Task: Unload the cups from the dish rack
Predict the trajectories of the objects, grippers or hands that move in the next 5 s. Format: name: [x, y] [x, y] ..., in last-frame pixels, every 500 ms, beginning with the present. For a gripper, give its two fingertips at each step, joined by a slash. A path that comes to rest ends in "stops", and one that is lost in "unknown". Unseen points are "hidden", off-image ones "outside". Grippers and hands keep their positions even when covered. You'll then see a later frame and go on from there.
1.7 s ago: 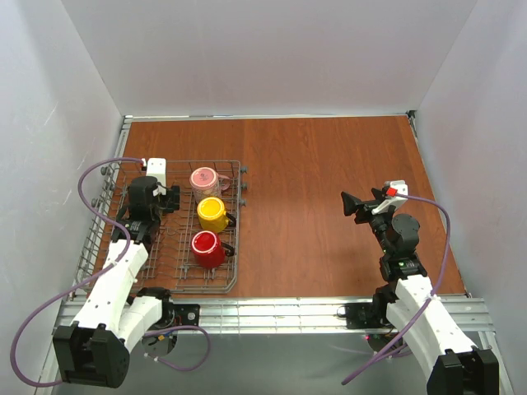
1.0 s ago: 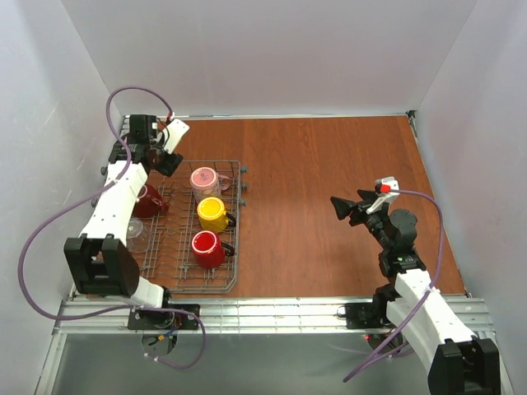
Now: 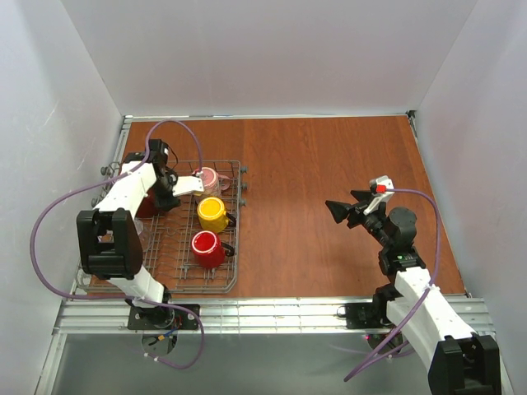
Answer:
dark red mug with white interior: [147, 202] [147, 202] [147, 202] [146, 203] [145, 205] [145, 205] [144, 203] [142, 195] [140, 173] [147, 133] [194, 122]
robot's left gripper: [162, 199]/[164, 213] [159, 200]/[158, 212] [157, 197]/[156, 208] [160, 197]/[159, 211] [158, 204]/[157, 209] [158, 204]/[158, 206] [156, 202]/[156, 204] [155, 189]/[155, 191] [153, 173]/[153, 175] [153, 126]/[154, 127] [191, 101]/[192, 102]
robot's right gripper: [325, 202]/[347, 194] [325, 202]/[347, 194] [325, 202]/[348, 193] [326, 202]/[348, 193] [326, 201]/[349, 193] [326, 201]/[349, 193] [327, 201]/[349, 193] [327, 200]/[350, 192] [327, 200]/[350, 192] [323, 201]/[344, 191] [313, 183]/[326, 167]

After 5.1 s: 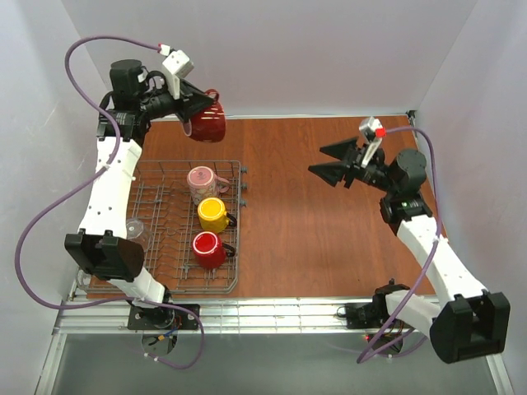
dark red mug with white interior: [205, 121] [222, 135] [237, 146] [240, 146] [251, 148] [311, 163] [372, 179] [392, 185] stops
robot's left gripper: [211, 104]/[212, 105] [241, 125]/[242, 126] [246, 128]/[247, 129] [246, 127]/[246, 128] [244, 123]/[251, 135] [228, 117]/[244, 131] [207, 137]/[226, 151] [197, 146]/[217, 160] [193, 151]/[213, 165] [188, 159]/[208, 173] [134, 173]/[162, 185]
robot's right gripper: [305, 169]/[316, 152] [263, 150]/[266, 139] [246, 148]/[246, 145] [246, 144]/[246, 144] [250, 152]/[250, 152] [289, 145]/[289, 145] [356, 180]/[356, 180] [377, 191]/[377, 191] [376, 194]/[376, 194] [374, 193]/[379, 193] [367, 179]/[387, 177]

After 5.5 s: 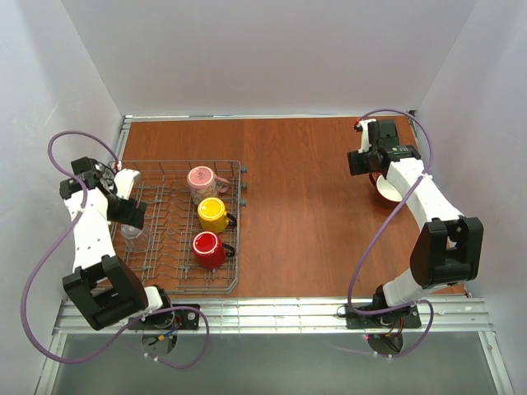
clear glass tumbler: [136, 235] [136, 235] [135, 235] [131, 226] [144, 195] [186, 155] [208, 141] [216, 143] [272, 138] [325, 143] [352, 181]
robot's left gripper: [114, 227]/[142, 233] [119, 231]/[145, 237] [126, 237]/[144, 241] [125, 236]/[143, 240] [111, 195]/[131, 199] [150, 136]/[165, 142] [201, 143]/[207, 151] [208, 148]/[212, 157] [206, 147]/[215, 159] [172, 140]/[197, 150] [171, 146]/[196, 156]
robot's right gripper: [353, 175]/[372, 171] [350, 176]/[369, 172] [350, 176]/[369, 172] [350, 176]/[369, 172] [343, 172]/[361, 168] [283, 156]/[292, 147] [249, 158]/[251, 150] [227, 156]/[227, 152] [233, 157]/[233, 157] [315, 144]/[315, 144] [344, 188]/[344, 188]

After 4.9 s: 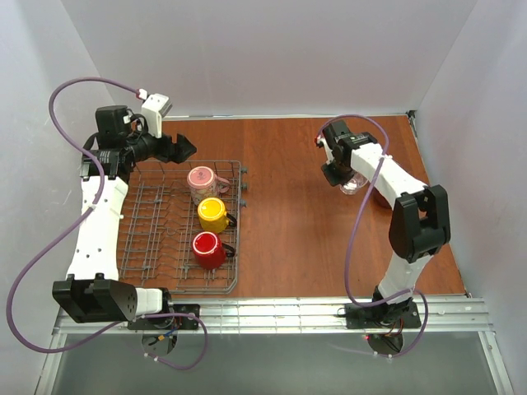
pink patterned mug: [206, 184] [206, 184] [206, 184] [206, 184] [206, 184] [206, 184] [205, 185] [203, 185] [203, 184] [209, 166] [216, 148]
robot's left gripper: [171, 145]/[196, 155] [171, 149]/[196, 159] [171, 151]/[195, 161] [187, 171]/[210, 187] [219, 177]/[224, 192] [222, 177]/[223, 192] [216, 185]/[217, 192] [216, 188]/[217, 190] [215, 185]/[215, 186] [213, 165]/[213, 167] [215, 136]/[216, 137]
robot's right gripper: [344, 187]/[344, 187] [344, 193]/[344, 193] [339, 194]/[343, 192] [336, 180]/[349, 173] [334, 170]/[348, 163] [331, 177]/[345, 170] [330, 178]/[343, 171] [329, 178]/[343, 171] [328, 178]/[341, 171] [325, 179]/[338, 172] [301, 164]/[312, 155]

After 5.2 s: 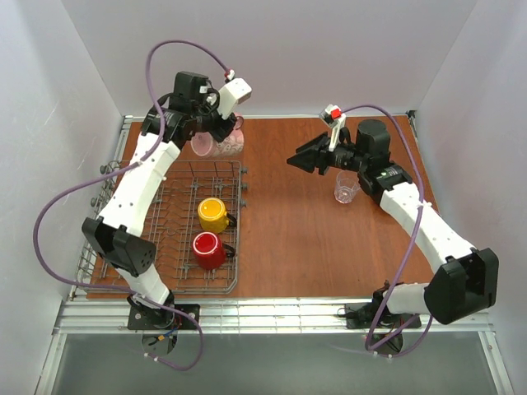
pink patterned mug: [218, 141] [241, 140] [247, 138] [256, 142] [287, 144] [338, 197] [366, 214] [376, 215] [382, 217] stops
robot's left gripper: [229, 128]/[230, 129] [253, 125]/[254, 127] [257, 126]/[257, 128] [252, 117]/[260, 131] [228, 106]/[247, 126] [215, 114]/[237, 133] [215, 114]/[236, 133] [214, 113]/[236, 132] [214, 113]/[236, 132] [214, 115]/[235, 135] [214, 165]/[222, 179]
robot's right gripper: [286, 162]/[294, 154] [273, 148]/[277, 137] [259, 149]/[258, 148] [261, 151]/[261, 151] [284, 152]/[284, 152] [329, 200]/[329, 200] [356, 219]/[356, 219] [370, 221]/[370, 221] [371, 220]/[371, 220] [369, 220]/[372, 220] [362, 207]/[381, 205]

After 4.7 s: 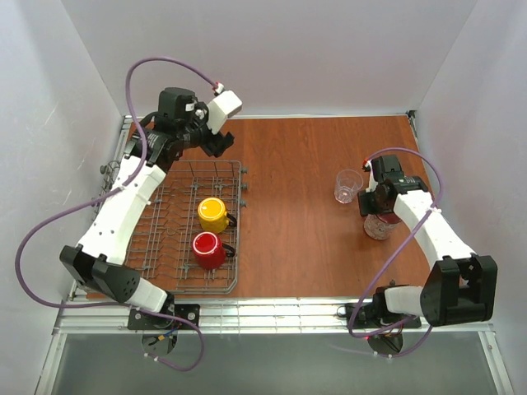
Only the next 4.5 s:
yellow mug with black handle: [214, 215] [214, 215] [214, 215] [214, 215] [213, 216] [210, 216] [198, 211] [205, 169] [236, 154] [259, 146]
robot's left gripper: [214, 129]/[231, 148] [215, 210]/[215, 225] [230, 204]/[228, 220] [229, 214]/[227, 227] [228, 215]/[227, 221] [226, 216]/[225, 217] [213, 209]/[213, 210] [210, 152]/[211, 153] [252, 138]/[252, 138] [269, 129]/[269, 130]
robot's right gripper: [363, 219]/[377, 218] [362, 199]/[382, 197] [360, 201]/[380, 199] [358, 203]/[378, 201] [357, 204]/[376, 202] [355, 204]/[374, 202] [350, 203]/[368, 200] [338, 193]/[354, 189] [315, 167]/[327, 159] [274, 161]/[279, 153]

